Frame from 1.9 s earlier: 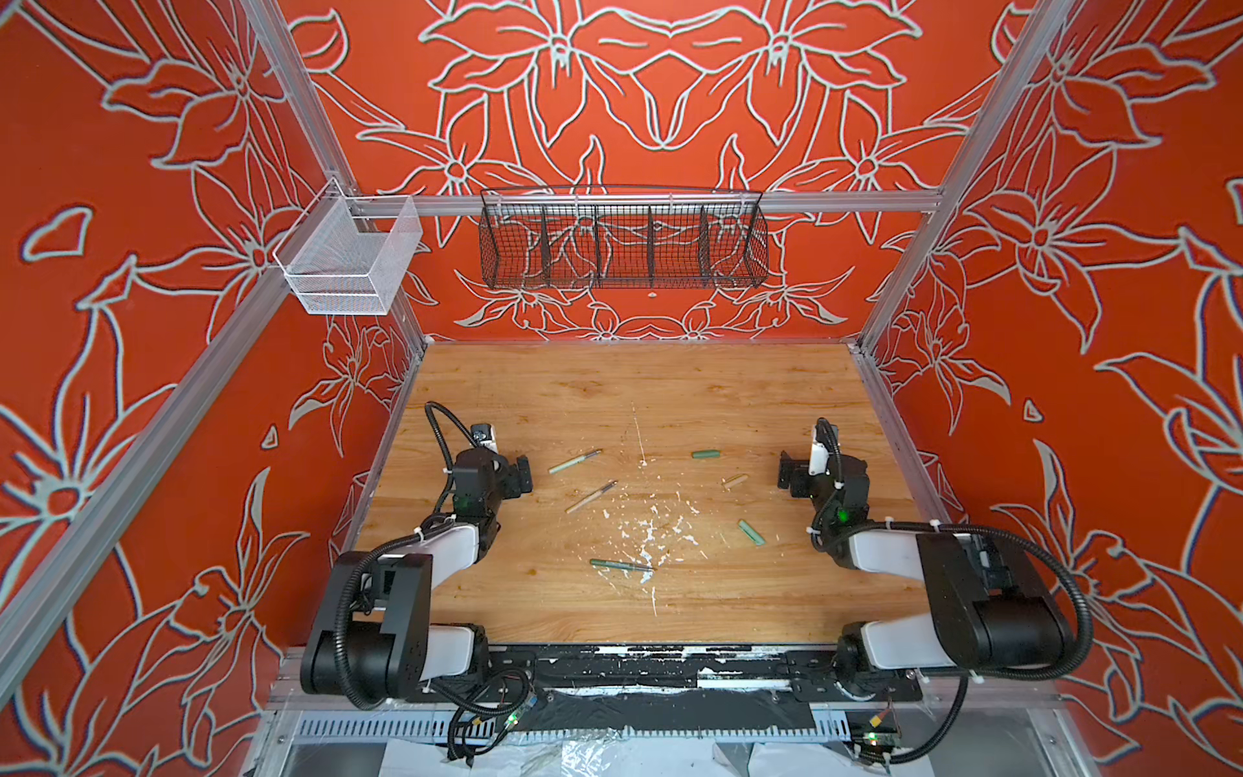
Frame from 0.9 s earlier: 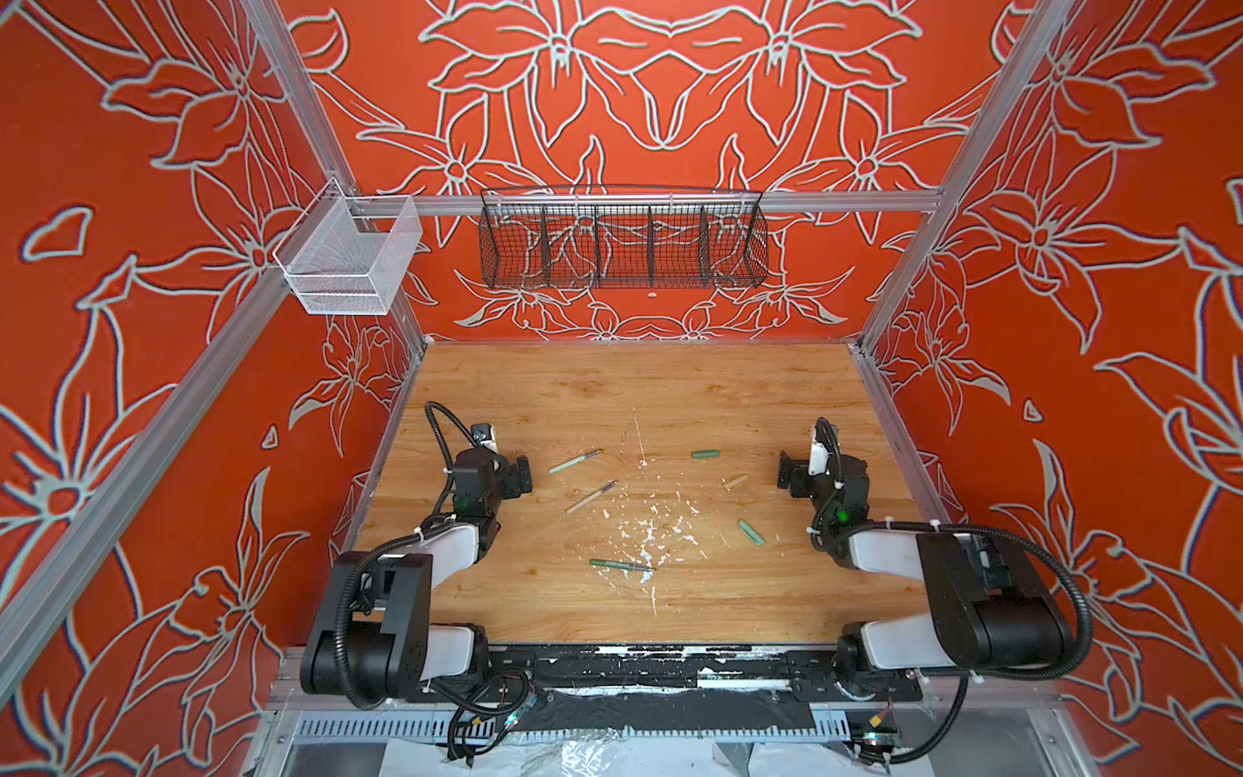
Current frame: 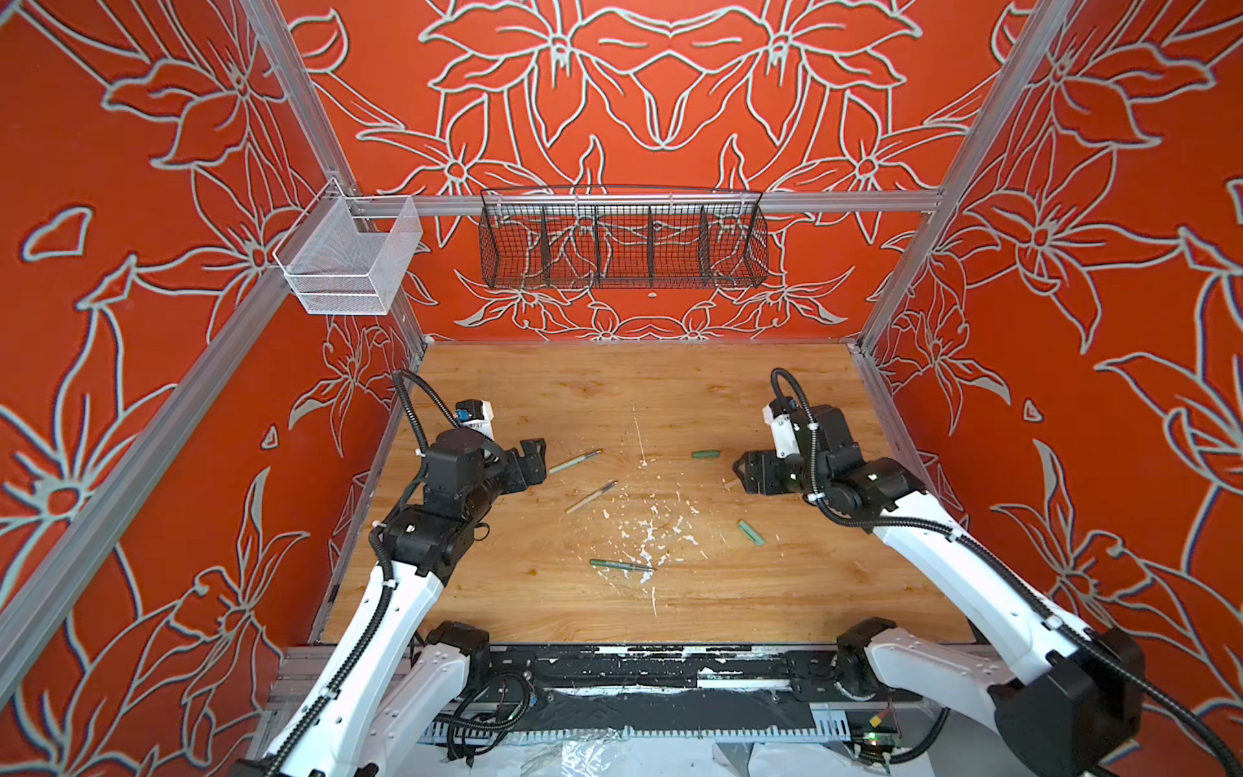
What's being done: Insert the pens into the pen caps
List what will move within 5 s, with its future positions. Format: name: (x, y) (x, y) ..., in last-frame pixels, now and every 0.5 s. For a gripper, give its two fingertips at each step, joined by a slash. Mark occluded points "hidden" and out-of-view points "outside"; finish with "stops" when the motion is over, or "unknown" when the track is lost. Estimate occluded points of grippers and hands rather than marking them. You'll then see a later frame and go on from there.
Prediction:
robot's left gripper: (495, 450)/(542, 441) (516, 474)/(562, 469) (533, 479)/(578, 477) stops
robot's right gripper: (737, 462)/(775, 460) (745, 499)/(781, 498) (731, 533)/(766, 536) (721, 526)/(755, 526) (698, 535)/(730, 531) (720, 548)/(753, 544) (705, 530)/(738, 529) (711, 544)/(746, 543) (744, 532)/(774, 530) (747, 537)/(767, 535) (749, 539)/(762, 537)

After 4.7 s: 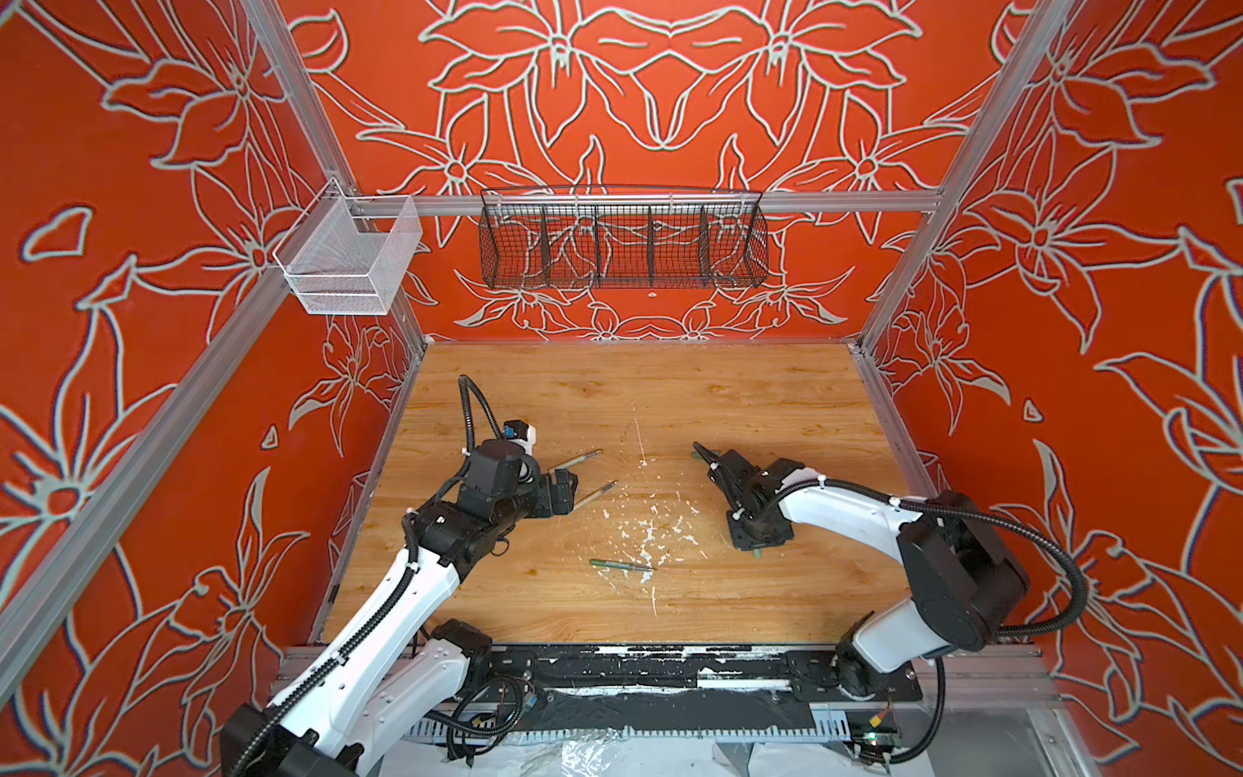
robot's left gripper: (529, 482)/(575, 480) (527, 481)/(574, 479) (527, 481)/(574, 479) (528, 482)/(574, 480) (528, 482)/(575, 480) (528, 482)/(575, 480) (529, 482)/(576, 480) (533, 480)/(580, 480) (549, 449)/(592, 460) (540, 448)/(578, 464) (545, 450)/(577, 468)
robot's right gripper: (748, 540)/(765, 538) (749, 538)/(761, 536) (750, 535)/(756, 533) (748, 536)/(758, 534) (742, 538)/(761, 535) (742, 542)/(760, 540) (744, 541)/(754, 540) (749, 533)/(758, 532) (743, 516)/(751, 515) stops

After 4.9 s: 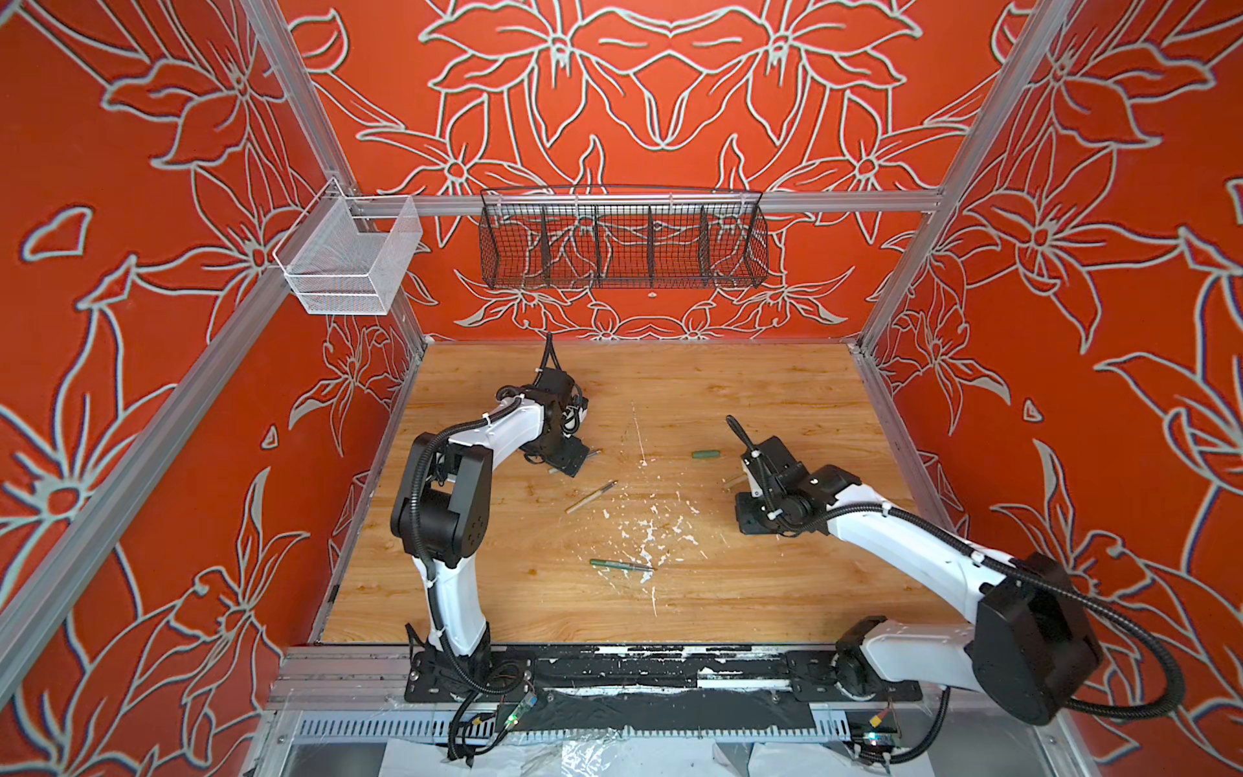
light green pen cap: hidden hidden hidden hidden hidden hidden hidden (731, 458) (736, 419) (726, 440) (689, 521)
light green pen: (575, 460) (575, 460) (575, 461) (576, 464) (581, 468) (583, 470) (585, 469) (618, 433) (673, 460) (686, 453) (679, 446)
robot's left gripper: (545, 451)/(578, 468) (548, 450)/(580, 466) (556, 455)/(580, 464) (568, 471)/(586, 476) (564, 477)/(583, 483) (570, 479)/(579, 481) (573, 479)/(576, 480) (609, 454)/(611, 454) (660, 481)/(662, 483) (675, 477)/(677, 479) (666, 465)/(668, 467)
robot's right gripper: (743, 519)/(751, 518) (742, 518)/(751, 518) (741, 518)/(750, 518) (742, 521)/(751, 521) (743, 521)/(752, 521) (744, 518)/(753, 518) (743, 507)/(752, 507) (726, 460)/(734, 460) (731, 418)/(738, 418) (732, 408)/(737, 407) (726, 409)/(743, 410)

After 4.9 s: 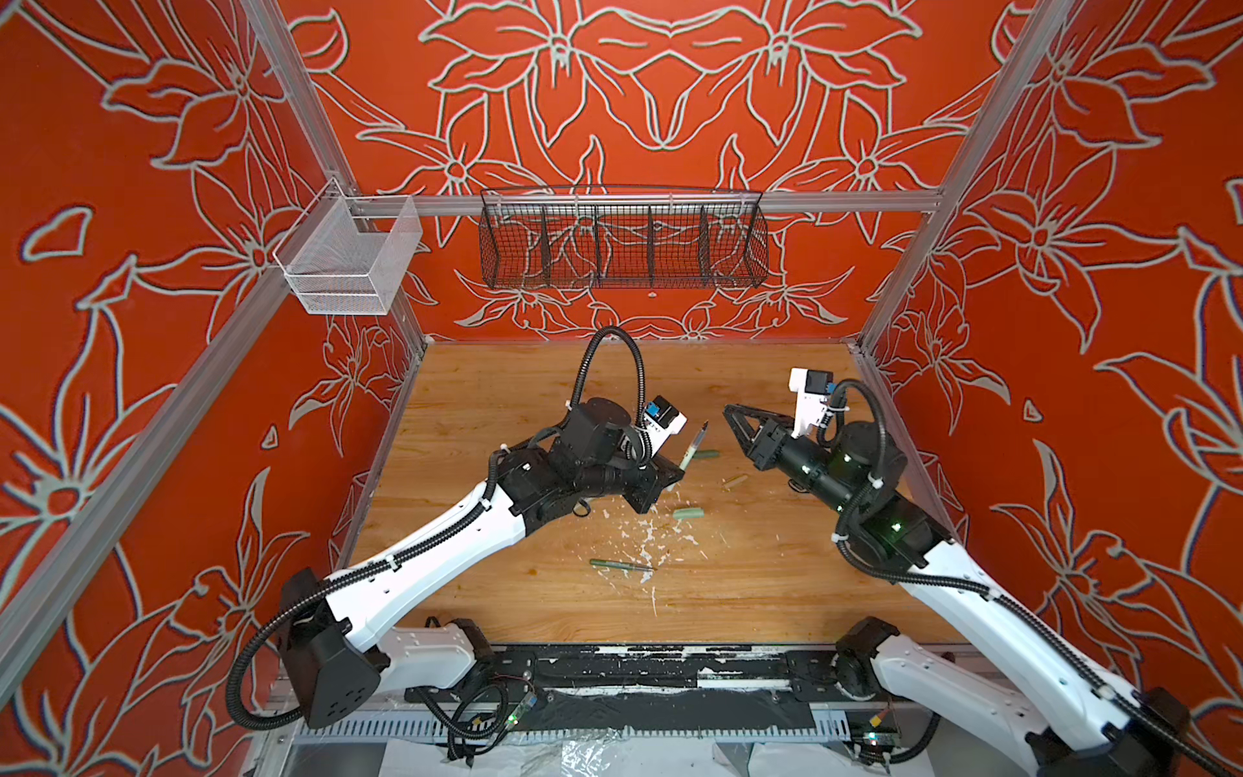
light green pen cap: (688, 513) (693, 544) hidden hidden (693, 548) stops
light green pen: (691, 449) (643, 437) (637, 443) (633, 447) (634, 447) (635, 449) (625, 447) (623, 450) (630, 456) stops
robot's left gripper: (680, 473)/(682, 475) (634, 458)/(636, 459) (621, 470)/(623, 471) (621, 470)/(623, 471) (623, 471)/(625, 472) (623, 472)/(625, 474) (612, 471)/(614, 472) (612, 474)/(615, 475) (619, 480)/(621, 481) stops
robot's right gripper: (727, 408)/(734, 408) (713, 488)/(736, 484) (691, 554)/(715, 546) (684, 549)/(710, 543) (708, 553)/(735, 548) (708, 537)/(734, 535) (676, 511)/(701, 508) (682, 520)/(706, 519) (681, 536)/(700, 538) (678, 534)/(693, 537) (679, 531)/(690, 533)

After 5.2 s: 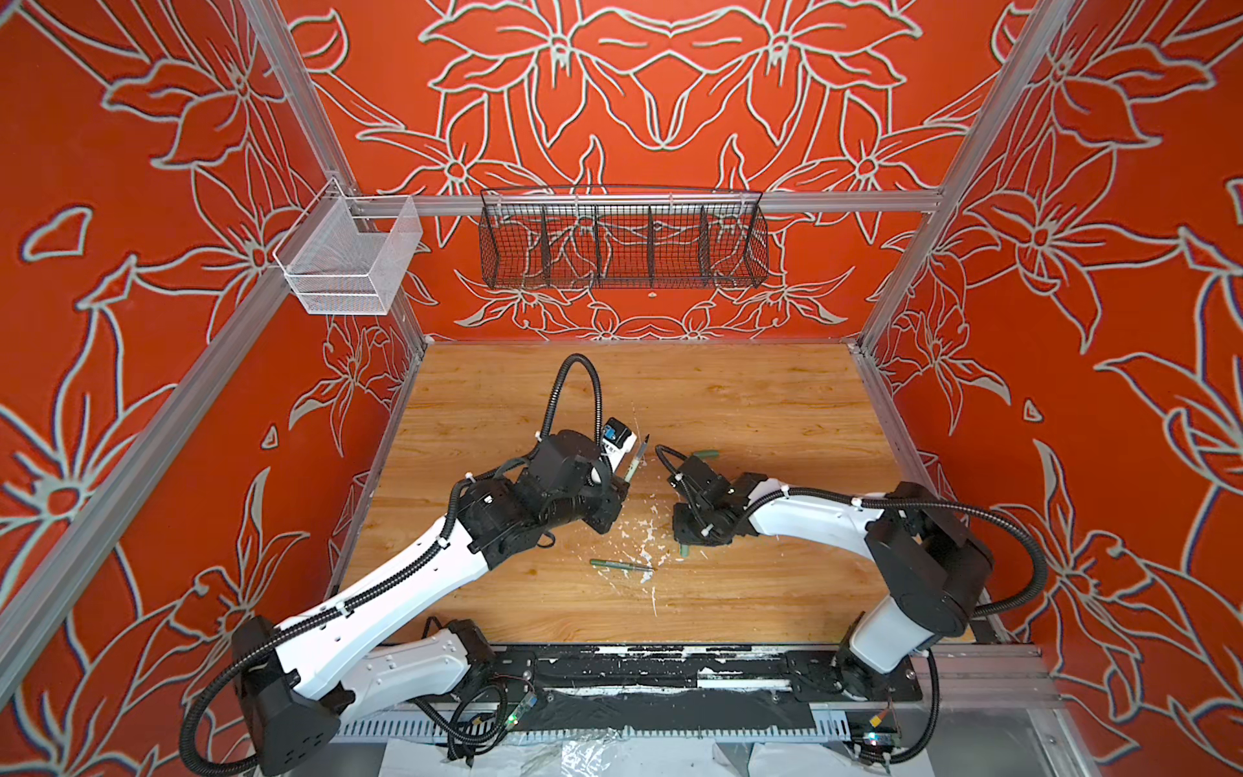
light green pen cap: (684, 544) (687, 544) (691, 543) (695, 542) hidden (726, 452) stops
light green pen: (635, 462) (635, 462) (635, 462) (636, 464) (651, 486) (681, 497) (694, 492) (698, 489) (700, 484) stops
robot's left gripper: (624, 484)/(626, 486) (624, 485)/(626, 486) (623, 484)/(625, 486) (625, 487)/(627, 488) (637, 512)/(639, 513) (668, 521)/(669, 523) (684, 516)/(685, 517) (685, 513)/(687, 514) stops
robot's right gripper: (681, 532)/(691, 533) (674, 534)/(690, 534) (682, 535)/(692, 534) (691, 533)/(699, 531) (715, 477)/(722, 478) (729, 436)/(735, 439) (714, 432)/(719, 434) (722, 429)/(726, 431) stops

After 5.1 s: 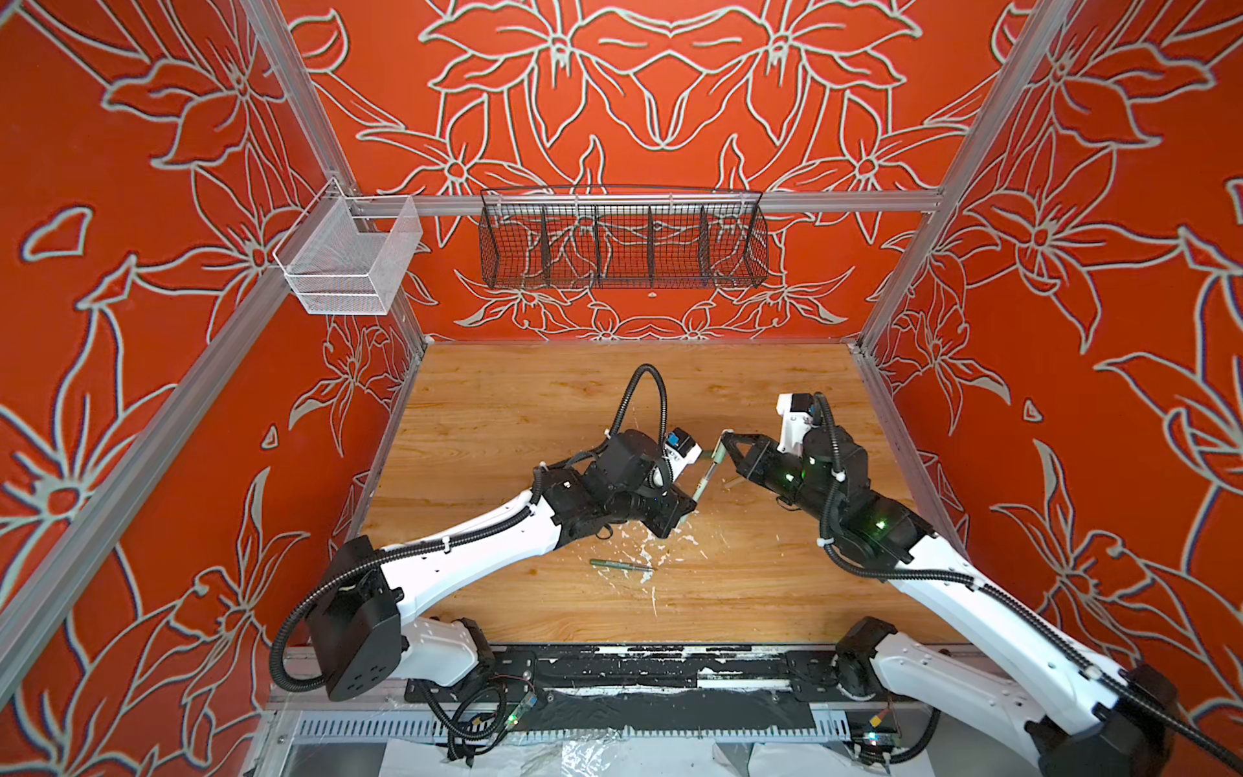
light green pen cap: (721, 447) (721, 449) (721, 447) (719, 437) (711, 439) (717, 423) (721, 414) (726, 423) stops
light green pen: (705, 480) (705, 480) (703, 480) (705, 470) (699, 472) (703, 451) (707, 439) (710, 454) stops
robot's left gripper: (691, 504)/(693, 506) (690, 502)/(691, 503) (688, 500)/(690, 502) (697, 492)/(699, 493) (692, 490)/(694, 491) (694, 468)/(696, 470) (696, 457)/(698, 459) (701, 472)/(703, 474) stops
robot's right gripper: (724, 437)/(728, 439) (724, 439)/(727, 441) (722, 438)/(726, 440) (719, 429)/(723, 430) (712, 430)/(716, 431) (702, 447)/(706, 448) (721, 441)/(738, 441) (704, 439)/(718, 434) stops

